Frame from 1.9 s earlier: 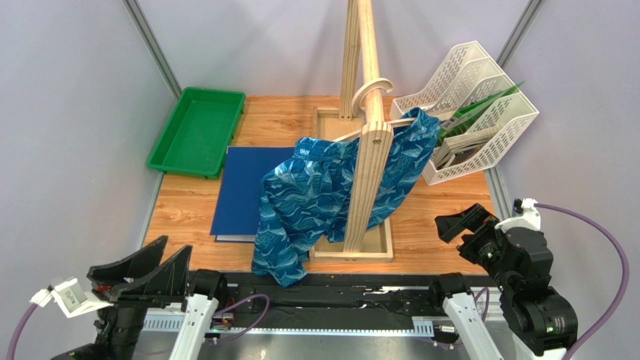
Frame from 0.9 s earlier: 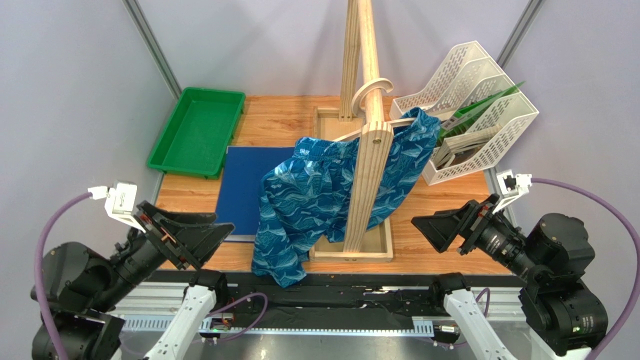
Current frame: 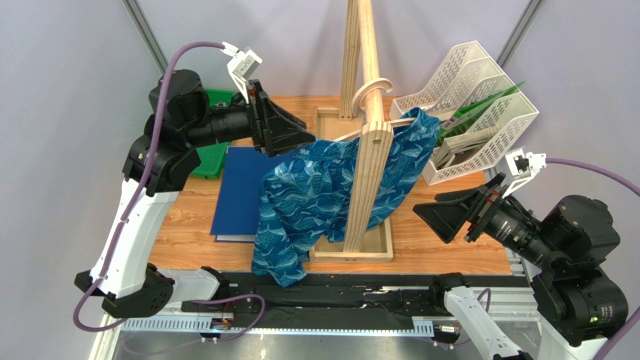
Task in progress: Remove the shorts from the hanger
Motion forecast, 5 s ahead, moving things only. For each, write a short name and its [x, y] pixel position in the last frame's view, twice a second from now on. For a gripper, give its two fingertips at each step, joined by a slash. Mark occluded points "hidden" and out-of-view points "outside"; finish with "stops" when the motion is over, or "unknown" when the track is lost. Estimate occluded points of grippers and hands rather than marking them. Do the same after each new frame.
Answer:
blue patterned shorts: [338, 189] [340, 189] [348, 186] [342, 172] [338, 169] [341, 192] [342, 205] [342, 207] stops
beige clothes hanger: [368, 130] [368, 131] [373, 127] [359, 106] [354, 103] [365, 138] [369, 159] [369, 161] [368, 163] [369, 167] [371, 169]
robot's left gripper: [307, 126]/[315, 137] [321, 149]/[328, 162] [331, 158]/[331, 158] [324, 144]/[324, 144] [316, 131]/[316, 131] [342, 153]/[342, 153] [344, 165]/[344, 165] [341, 172]/[341, 172] [340, 173]/[340, 173] [324, 171]/[333, 173] [310, 157]/[317, 157]
robot's right gripper: [416, 203]/[437, 194] [412, 203]/[432, 196] [412, 203]/[432, 196] [413, 202]/[433, 196] [415, 198]/[435, 192] [405, 168]/[427, 173] [369, 136]/[396, 137] [368, 138]/[385, 138] [360, 145]/[369, 145] [366, 148]/[367, 148] [367, 152]/[368, 152]

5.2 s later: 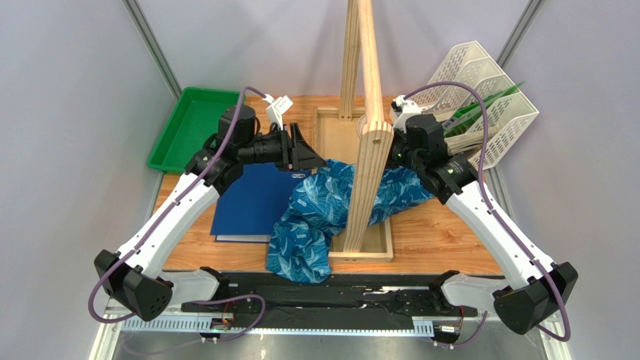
blue patterned shorts: [342, 212] [343, 213] [343, 214] [343, 214] [344, 213] [349, 214] [351, 219] [356, 227] stops
beige clothes hanger: [371, 170] [372, 172] [372, 173] [374, 174] [378, 175] [389, 180] [385, 180] [378, 178] [363, 190] [349, 194] [341, 194]
robot's left gripper: [318, 164]/[326, 164] [328, 164]/[336, 163] [334, 160]/[338, 159] [334, 164]/[337, 164] [329, 158]/[329, 158] [319, 160]/[319, 160] [323, 172]/[323, 172] [305, 176]/[321, 178] [306, 173]/[320, 177] [326, 191]/[330, 193] [324, 193]/[324, 193]
robot's right gripper: [367, 152]/[368, 152] [367, 153]/[368, 153] [367, 155]/[368, 155] [367, 155]/[369, 155] [376, 154]/[378, 154] [406, 160]/[407, 161] [406, 158]/[408, 159] [394, 152]/[396, 152] [361, 163]/[362, 162] [346, 166]/[347, 165] [346, 165]/[350, 164]

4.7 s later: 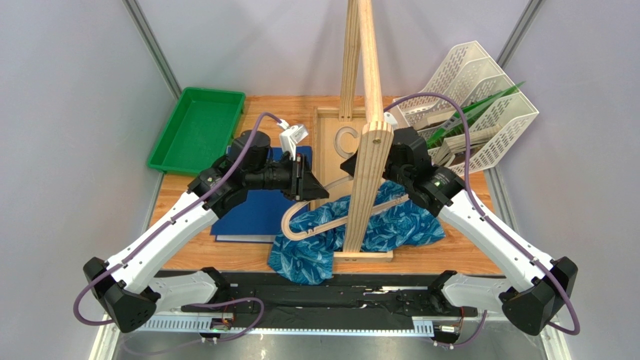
beige clothes hanger: [348, 195] [337, 193] [321, 172] [330, 113] [356, 70] [369, 67] [365, 63] [357, 59] [360, 64] stops
robot's left gripper: [326, 194]/[329, 195] [315, 192]/[315, 192] [296, 180]/[296, 180] [302, 114]/[302, 114] [329, 73]/[329, 73] [335, 75]/[335, 75] [337, 77]/[340, 79] [288, 104]/[307, 108] [293, 203]/[307, 202] [291, 215]/[302, 218] [281, 228]/[292, 232]
robot's right gripper: [346, 165]/[347, 165] [341, 166]/[364, 163] [370, 165]/[399, 167] [400, 191]/[428, 195] [413, 204]/[439, 208] [416, 207]/[442, 211] [416, 208]/[442, 212] [400, 209]/[426, 218] [379, 219]/[401, 238] [350, 225]/[373, 245] [343, 220]/[359, 233]

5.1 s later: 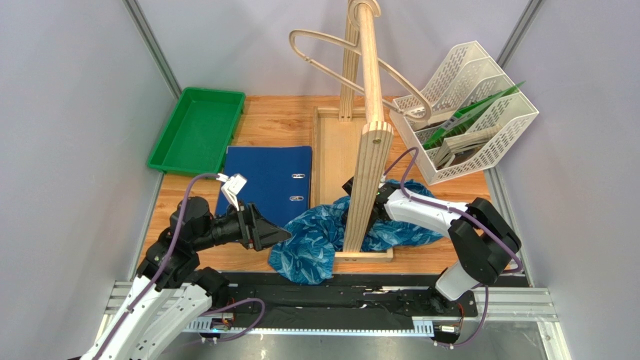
blue patterned shorts: [355, 230] [353, 229] [345, 220] [341, 215] [338, 213] [304, 204] [307, 212] [317, 225] stops
beige clothes hanger: [361, 64] [368, 57] [357, 57] [361, 62] [350, 55] [354, 59] [359, 62] [356, 60] [361, 61] stops
robot's left gripper: [280, 229]/[291, 233] [282, 229]/[293, 232] [293, 204]/[307, 210] [314, 188]/[334, 199] [326, 180]/[327, 181] [282, 160]/[282, 160] [347, 183]/[347, 183] [329, 204]/[349, 207] [307, 226]/[326, 225] [315, 249]/[333, 232] [322, 249]/[336, 225]
robot's right gripper: [346, 222]/[354, 228] [342, 192]/[342, 192] [322, 169]/[322, 169] [318, 158]/[318, 158] [322, 154]/[322, 154] [356, 150]/[364, 168] [368, 170]/[380, 187] [373, 189]/[386, 205] [373, 194]/[386, 210] stops

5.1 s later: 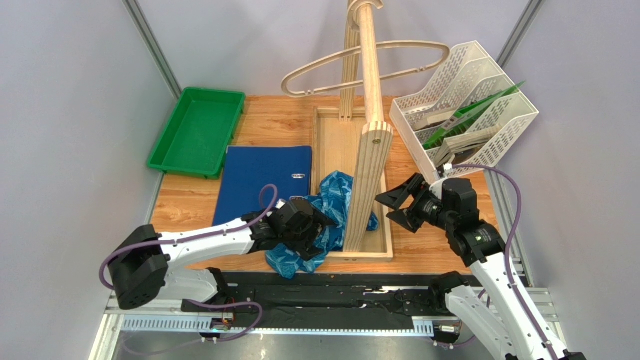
blue patterned shorts: [320, 223] [323, 222] [328, 218] [329, 213] [298, 194] [247, 170] [219, 130] [211, 122] [187, 132] [200, 130] [201, 128]
robot's left gripper: [323, 248]/[336, 224] [329, 236]/[336, 222] [338, 224]/[338, 224] [337, 215]/[337, 215] [311, 187]/[311, 187] [253, 153]/[253, 153] [218, 108]/[218, 108] [203, 98]/[203, 98] [181, 113]/[181, 113] [210, 113]/[210, 113] [211, 122]/[212, 115]
robot's right gripper: [376, 198]/[387, 213] [377, 199]/[388, 214] [377, 200]/[388, 215] [376, 200]/[387, 216] [376, 200]/[388, 215] [379, 199]/[390, 214] [378, 190]/[392, 205] [383, 176]/[397, 191] stops

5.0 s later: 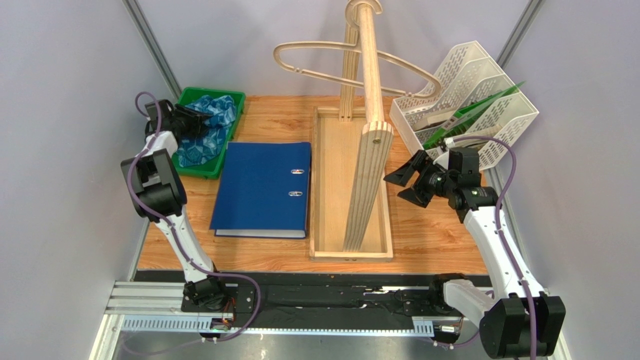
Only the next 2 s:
robot's left gripper: [211, 124]/[213, 115] [212, 137]/[221, 116] [291, 196]/[309, 193] [277, 198]/[293, 201] [286, 226]/[292, 232]
robot's right gripper: [386, 178]/[398, 192] [385, 186]/[399, 199] [394, 210]/[411, 221] [414, 216]/[438, 226] [393, 231]/[409, 241]

